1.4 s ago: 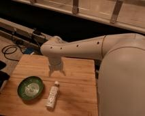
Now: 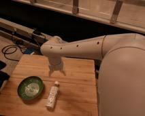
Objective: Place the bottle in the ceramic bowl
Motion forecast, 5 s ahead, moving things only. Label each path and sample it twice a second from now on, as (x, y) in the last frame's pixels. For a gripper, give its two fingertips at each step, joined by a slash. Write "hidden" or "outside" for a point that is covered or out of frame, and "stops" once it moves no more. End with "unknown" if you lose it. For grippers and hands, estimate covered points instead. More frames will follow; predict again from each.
white plastic bottle: (53, 95) (53, 95) (53, 95) (53, 95) (53, 95) (53, 95) (53, 95) (52, 96) (52, 95) (51, 89) (45, 83)
robot's right gripper: (51, 76)/(65, 74) (51, 76)/(65, 74) (51, 76)/(65, 75) (50, 80)/(63, 78) (48, 82)/(61, 80) (48, 85)/(61, 83) (46, 89)/(59, 87) (47, 91)/(58, 89) (53, 89)/(55, 88) (54, 84)/(55, 84) (46, 75)/(47, 74)

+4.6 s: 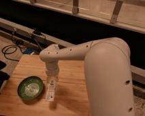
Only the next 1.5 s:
white plastic bottle: (51, 88) (43, 81) (34, 82) (29, 83)
robot's right gripper: (53, 81)/(54, 81) (44, 74)/(46, 74) (33, 74)/(34, 74) (26, 77)/(29, 75)

